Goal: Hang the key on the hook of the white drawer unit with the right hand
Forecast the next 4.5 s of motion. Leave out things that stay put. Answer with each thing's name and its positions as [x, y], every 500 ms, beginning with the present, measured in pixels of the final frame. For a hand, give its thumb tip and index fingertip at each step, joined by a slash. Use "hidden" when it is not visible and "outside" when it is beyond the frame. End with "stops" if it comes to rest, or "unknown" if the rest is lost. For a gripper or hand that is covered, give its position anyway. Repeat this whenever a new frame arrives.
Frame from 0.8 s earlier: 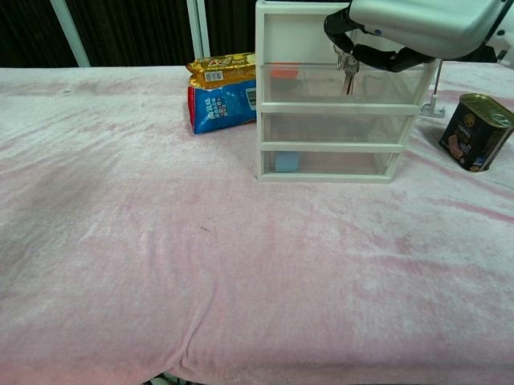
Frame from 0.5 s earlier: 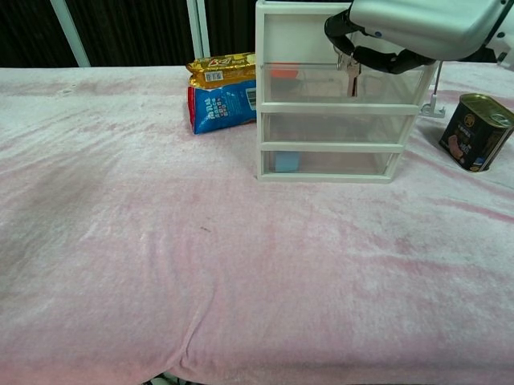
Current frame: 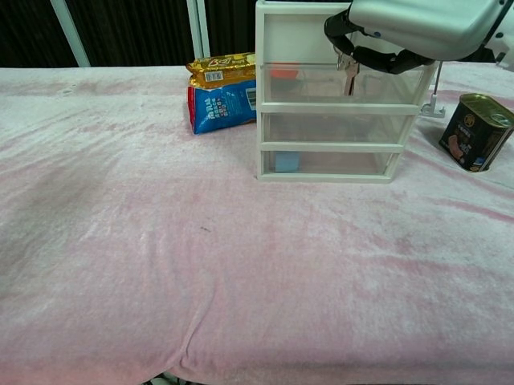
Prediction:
silver keys on keyring: [349, 69] [347, 70] [344, 73] [341, 73] [342, 70] [340, 68] [342, 67] [337, 79] stops
right robot hand: [355, 53]/[350, 51] [350, 55]/[345, 52] [345, 59]/[340, 56] [340, 60]/[335, 58] [341, 55]/[336, 53] [343, 59]/[316, 46] [345, 56]/[295, 25] [350, 53]/[282, 2] [359, 47]/[292, 0] [490, 79]/[512, 4]

